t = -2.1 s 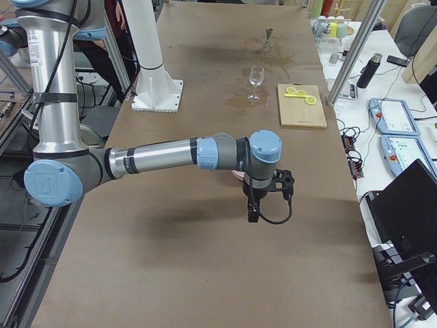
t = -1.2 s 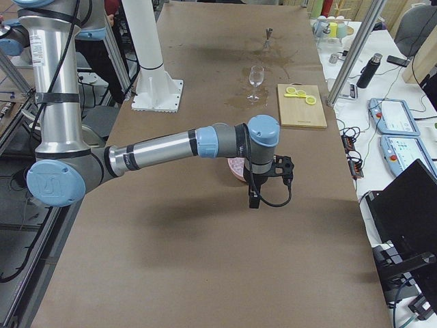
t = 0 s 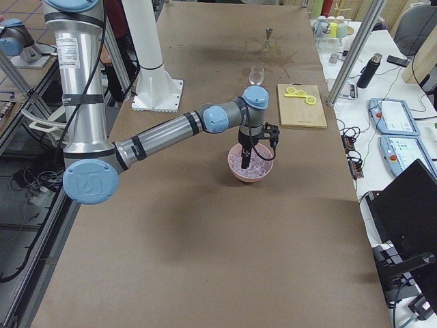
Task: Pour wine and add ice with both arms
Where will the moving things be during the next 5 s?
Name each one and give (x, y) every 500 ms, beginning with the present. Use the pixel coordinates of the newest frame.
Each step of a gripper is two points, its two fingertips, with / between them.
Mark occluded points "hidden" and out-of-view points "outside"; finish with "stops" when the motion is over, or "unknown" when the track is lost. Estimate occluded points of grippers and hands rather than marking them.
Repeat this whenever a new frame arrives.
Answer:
robot's left gripper: outside outside outside outside/(258, 2) (261, 9)/(261, 13) (263, 17)/(263, 22) (265, 23)/(265, 28) (267, 28)/(268, 33) (267, 30)/(268, 35) (267, 32)/(268, 37) (267, 34)/(267, 39)
robot's right gripper: (245, 150)/(244, 168) (250, 149)/(249, 166) (251, 151)/(250, 167) (251, 151)/(250, 167) (248, 149)/(248, 164) (247, 149)/(247, 163) (246, 152)/(245, 165) (253, 152)/(253, 164) (254, 154)/(253, 166) (251, 157)/(250, 168) (247, 159)/(246, 169)

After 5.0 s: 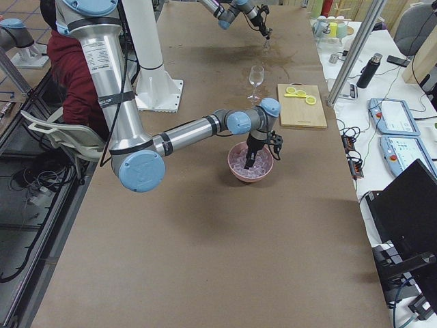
clear ice cube: (249, 169) (248, 169) (248, 169) (248, 169) (248, 169) (248, 169) (248, 169) (251, 167) (257, 163) (261, 159) (263, 155)
robot's right gripper: (247, 159)/(246, 169) (245, 161)/(244, 171) (245, 162)/(244, 168) (246, 162)/(245, 169) (247, 163)/(246, 170) (247, 166)/(246, 170) (247, 166)/(246, 170) (249, 164)/(248, 168) (254, 159)/(253, 164) (260, 155)/(259, 160) (265, 152)/(264, 156)

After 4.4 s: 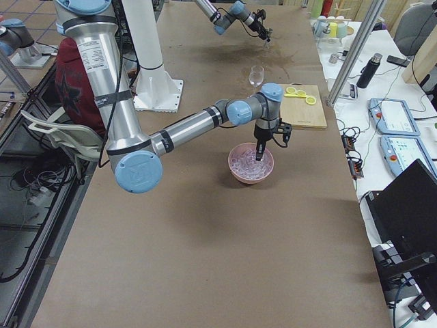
steel jigger: (268, 38) (269, 38) (269, 38) (269, 38) (274, 38) (280, 37) (279, 36) (279, 35) (277, 36) (273, 40) (269, 45)
clear ice cube: (261, 160) (263, 156) (265, 152) (267, 148) (269, 145) (270, 143) (270, 142) (269, 140) (269, 138) stops
robot's left gripper: (268, 38)/(268, 41) (268, 38)/(268, 41) (269, 39)/(269, 40) (269, 39)/(269, 40) (274, 39)/(273, 41) (280, 39)/(280, 40) (281, 37)/(281, 38) (279, 37)/(279, 38) (279, 38)/(278, 40) (277, 44)/(275, 46) (272, 51)/(270, 54)
robot's right gripper: (259, 156)/(258, 160) (264, 153)/(263, 157) (266, 147)/(265, 152) (266, 145)/(265, 149) (267, 143)/(267, 147) (269, 141)/(269, 146) (269, 141)/(269, 145) (266, 136)/(267, 140) (265, 136)/(267, 140) stops

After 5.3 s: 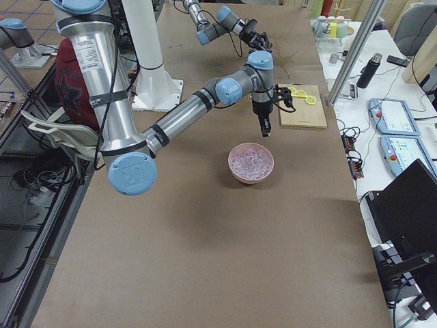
clear ice cube: (268, 135) (266, 133) (264, 132) (263, 132) (262, 132) (261, 130) (258, 126) (258, 126) (261, 125) (266, 118) (270, 108)
robot's right gripper: (264, 132)/(265, 136) (262, 131)/(264, 135) (260, 128)/(261, 133) (259, 128)/(260, 133) (259, 128)/(260, 133) (258, 127)/(259, 132) (255, 122)/(256, 127) (255, 122)/(256, 127) (259, 122)/(259, 127) (263, 117)/(263, 121) (264, 106)/(264, 111)

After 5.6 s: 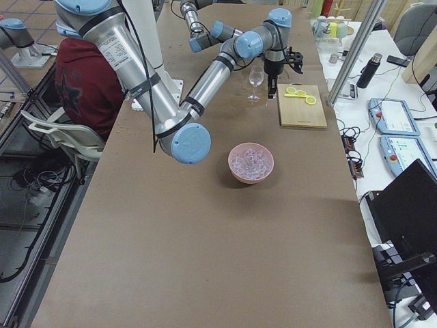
clear ice cube: (273, 97) (275, 92) (276, 86) (275, 79) (271, 74) (266, 69) (261, 65) (259, 66) (260, 68) (258, 76) (257, 79)
robot's left gripper: (273, 51)/(272, 54) (271, 52)/(269, 55) (275, 45)/(273, 49) (282, 40)/(280, 44) (286, 31)/(283, 34) (282, 25)/(280, 28) (274, 23)/(273, 25) (272, 24)/(271, 26) (272, 25)/(271, 27) (271, 27)/(271, 29) (270, 32)/(270, 33)
robot's right gripper: (270, 95)/(270, 99) (271, 89)/(271, 93) (274, 84)/(274, 88) (273, 77)/(274, 80) (269, 70)/(269, 74) (264, 64)/(264, 67) (258, 63)/(258, 66) (256, 64)/(257, 67) (258, 65)/(259, 68) (258, 66)/(259, 69) (259, 61)/(260, 69)

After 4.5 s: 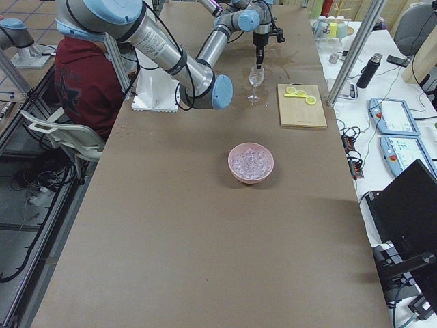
robot's left gripper: (271, 28)/(271, 29) (270, 32)/(270, 34) (269, 37)/(269, 38) (269, 37)/(268, 39) (269, 37)/(269, 39) (269, 37)/(269, 39) (270, 37)/(269, 39) (270, 34)/(268, 40) (265, 30)/(263, 36) (264, 16)/(263, 21) (269, 1)/(268, 6)
robot's right gripper: (258, 65)/(259, 69) (259, 61)/(260, 69) (270, 60)/(272, 70) (281, 87)/(284, 100) (285, 118)/(290, 133) (289, 141)/(292, 159) (289, 165)/(291, 185) (282, 183)/(283, 204) (273, 197)/(272, 220) (258, 198)/(256, 221) (242, 198)/(238, 220)

